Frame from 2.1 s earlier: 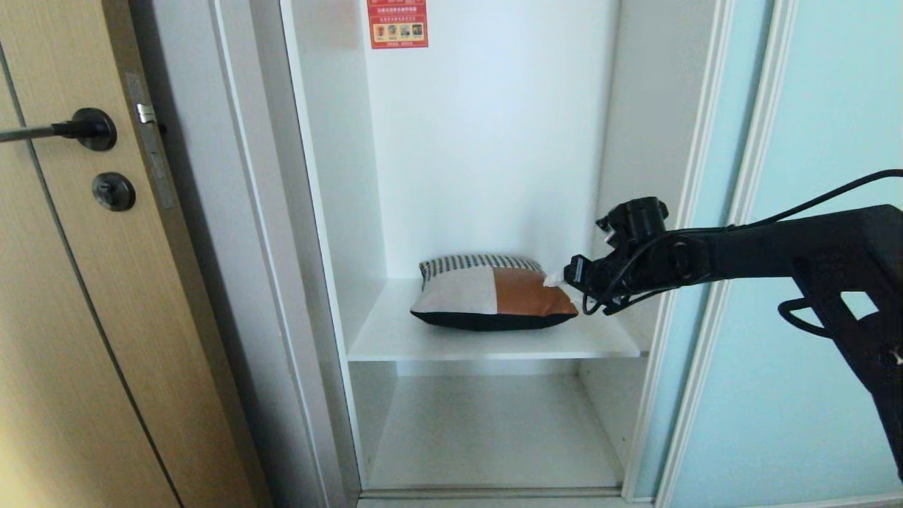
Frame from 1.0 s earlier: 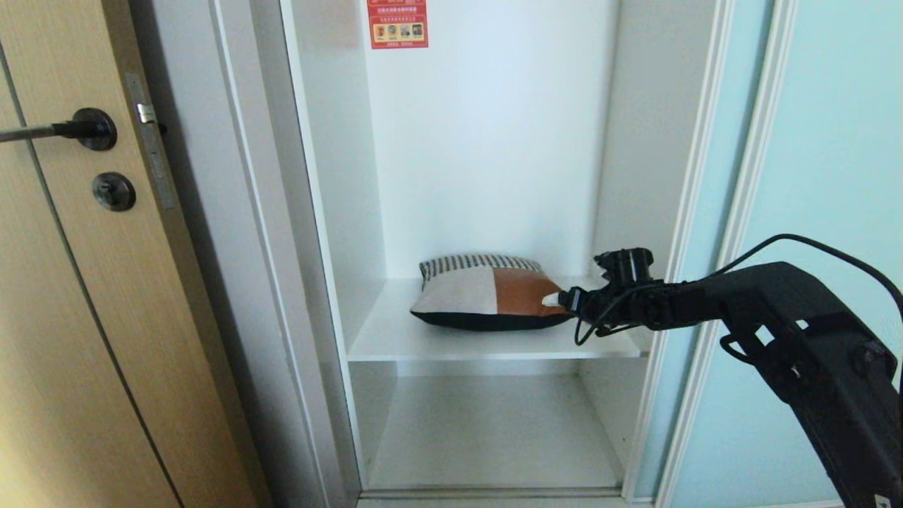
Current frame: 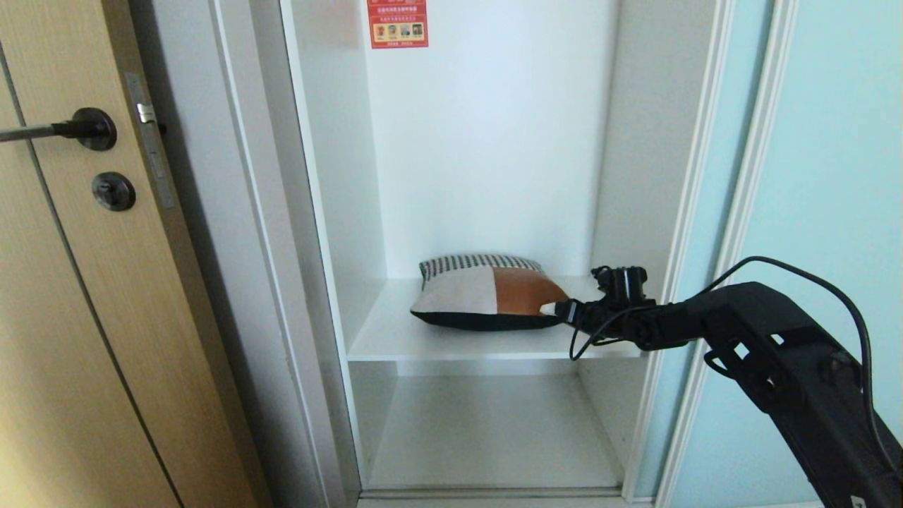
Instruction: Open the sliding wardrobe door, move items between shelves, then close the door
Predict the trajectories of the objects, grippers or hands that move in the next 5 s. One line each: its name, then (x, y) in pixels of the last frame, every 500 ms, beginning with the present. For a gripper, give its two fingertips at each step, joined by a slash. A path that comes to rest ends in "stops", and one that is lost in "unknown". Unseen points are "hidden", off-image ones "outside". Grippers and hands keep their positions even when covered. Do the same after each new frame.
patchwork cushion: (492, 294) (492, 294) (491, 298) (491, 303) (491, 303) (491, 303) (491, 303) (490, 303) (490, 304) (498, 310) (510, 317)
robot's right gripper: (549, 302)/(580, 319) (552, 295)/(584, 313) (552, 295)/(584, 313) (555, 304)/(588, 323) (556, 308)/(589, 325) (558, 301)/(591, 315) (558, 309)/(589, 322) (570, 310)/(577, 313) (573, 314)/(575, 315) (585, 326)/(587, 327) (609, 349)/(612, 350)

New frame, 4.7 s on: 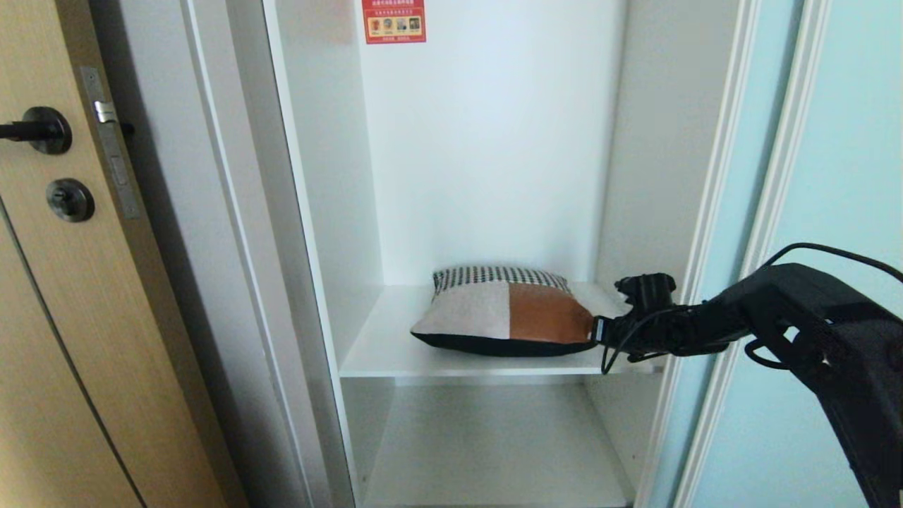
patchwork cushion: (505, 313) (515, 321) (525, 328) stops
robot's left gripper: outside outside outside outside outside (151, 286)/(152, 286) (363, 252)/(364, 251) (415, 282)/(416, 281) (402, 313)/(404, 311) (398, 330)/(421, 317) (403, 343)/(433, 328)
robot's right gripper: (597, 331)/(599, 332) (618, 351)/(621, 352) (626, 354)/(629, 355) (625, 357)/(628, 358) (619, 360)/(622, 361) (612, 353)/(615, 354) (612, 353)/(615, 354) (618, 353)/(620, 354) stops

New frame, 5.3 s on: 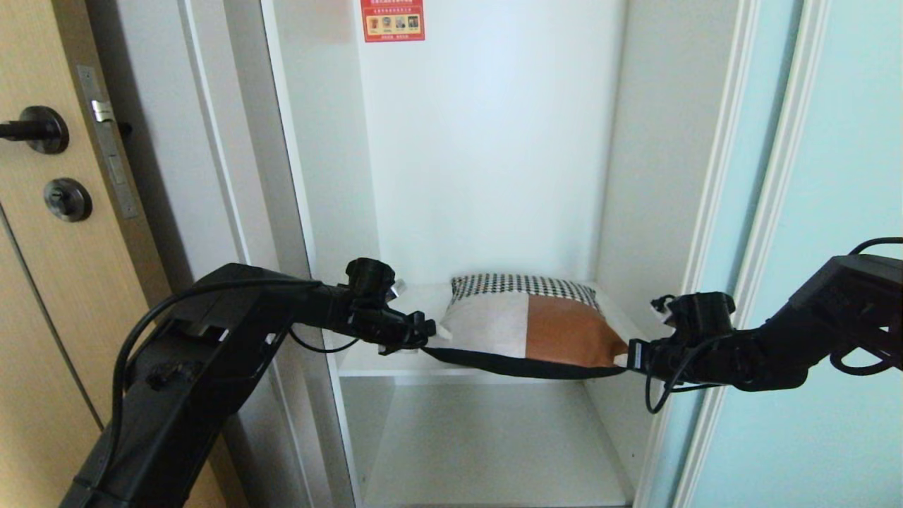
robot's left gripper: (412, 345)/(444, 332) (428, 338)/(460, 327) (435, 343)/(469, 334) (439, 337)/(457, 333) (445, 333)/(447, 333) (438, 328)/(440, 328) (430, 330)/(432, 330) stops
robot's right gripper: (624, 355)/(626, 356) (624, 358)/(626, 359) (622, 359)/(625, 360) (622, 361)/(624, 362) (621, 361)/(624, 362) (619, 356)/(629, 360) (613, 344)/(640, 357) (595, 337)/(628, 352) (583, 337)/(618, 351) (585, 343)/(608, 353) (593, 349)/(595, 349)

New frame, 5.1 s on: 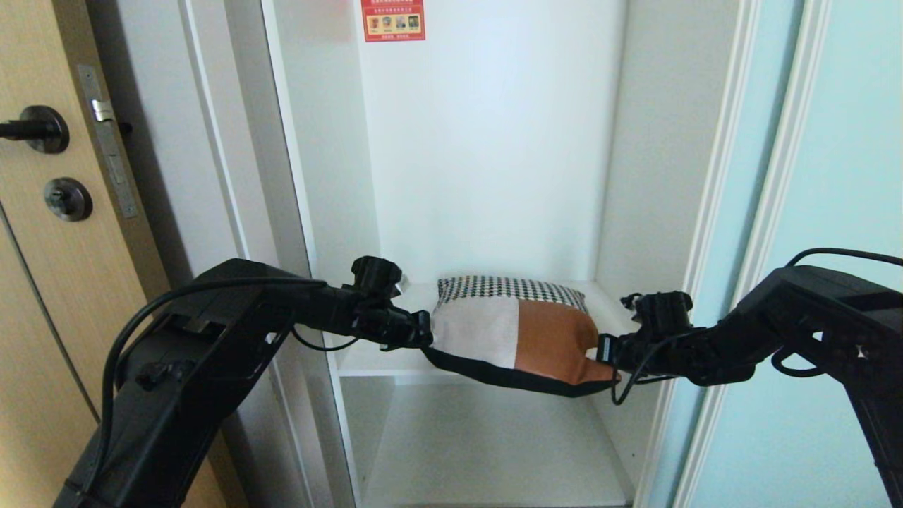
patchwork cushion: (515, 336) (518, 341) (523, 349) (527, 363) (530, 376) (537, 395) (539, 412) (539, 429) (539, 446) (541, 451) (542, 456)
robot's left gripper: (429, 336)/(431, 335) (432, 340)/(434, 339) (437, 340)/(439, 339) (437, 348)/(440, 347) (435, 350)/(437, 350) (431, 354)/(434, 353) (429, 364)/(432, 364) (423, 373)/(426, 373) (419, 384)/(422, 384) (418, 397)/(422, 397) (418, 399)/(421, 399)
robot's right gripper: (593, 348)/(595, 349) (592, 350)/(594, 350) (598, 347)/(600, 347) (605, 355)/(607, 355) (611, 360)/(612, 360) (623, 365)/(625, 366) (636, 387)/(638, 388) (640, 382)/(642, 383) (645, 387)/(646, 387) (641, 395)/(643, 395) (641, 396)/(642, 397)

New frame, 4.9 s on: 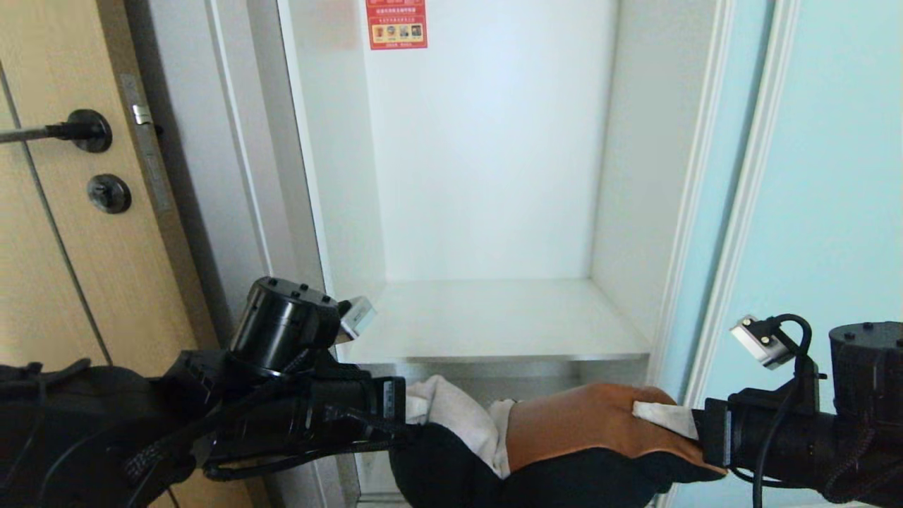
robot's right gripper: (641, 396)/(642, 396) (643, 395)/(644, 395) (644, 396)/(645, 396) (641, 400)/(643, 401) (640, 403)/(641, 403) (638, 404)/(640, 404) (637, 406)/(639, 406) (633, 408)/(635, 408) (628, 410)/(630, 410) stops

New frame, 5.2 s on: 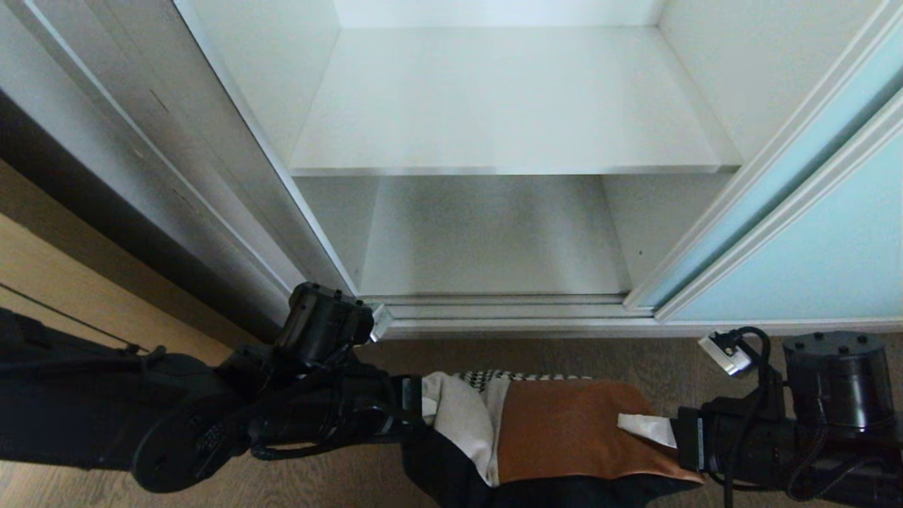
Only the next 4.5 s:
patchwork cushion: (540, 442) (540, 441) (536, 421) (526, 352) (515, 313) (510, 320) (509, 340) (515, 304) (523, 261) (518, 273)
robot's left gripper: (430, 404)/(433, 404) (430, 408)/(434, 408) (438, 373)/(441, 373) (437, 311)/(440, 310) (438, 276)/(440, 275) (442, 288)/(444, 287) (439, 331)/(441, 330) (439, 281)/(441, 280) (435, 196)/(437, 195) (440, 285)/(443, 285)
robot's right gripper: (624, 411)/(626, 411) (624, 413)/(625, 414) (615, 391)/(617, 391) (607, 313)/(608, 313) (589, 284)/(590, 284) (584, 300)/(586, 300) (583, 346)/(585, 347) (595, 305)/(596, 305) (617, 218)/(618, 219) (589, 284)/(590, 284)

